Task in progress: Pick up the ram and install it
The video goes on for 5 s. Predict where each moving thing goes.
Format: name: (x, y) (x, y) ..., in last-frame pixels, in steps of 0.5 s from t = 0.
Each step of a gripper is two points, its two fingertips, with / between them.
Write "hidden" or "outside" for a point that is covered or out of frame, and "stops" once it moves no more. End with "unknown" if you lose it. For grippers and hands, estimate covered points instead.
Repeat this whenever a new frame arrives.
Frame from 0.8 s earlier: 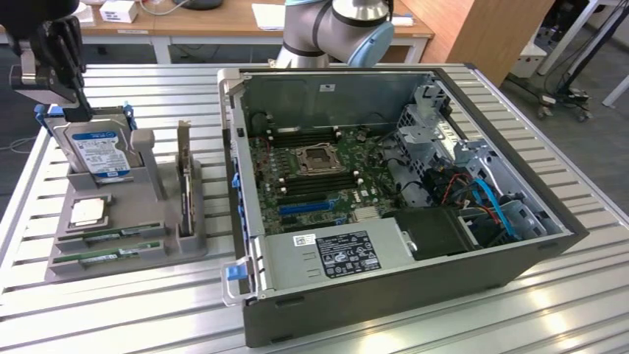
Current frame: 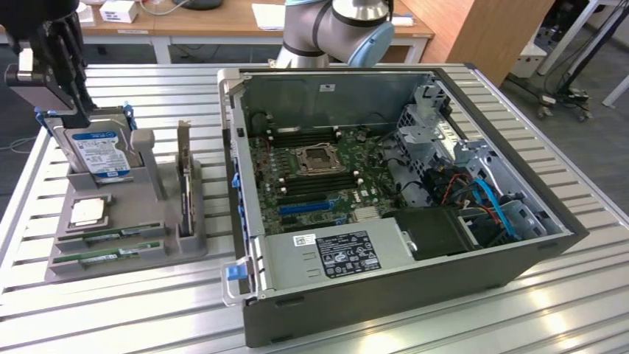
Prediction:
gripper: (83, 111)/(79, 124) (83, 110)/(79, 125) (84, 112)/(80, 127) (86, 115)/(81, 130) (87, 118)/(83, 133) (88, 120)/(84, 135) (89, 122)/(85, 137) (89, 123)/(85, 138) (89, 123)/(85, 138) (90, 125)/(86, 140) (92, 128)/(88, 143)

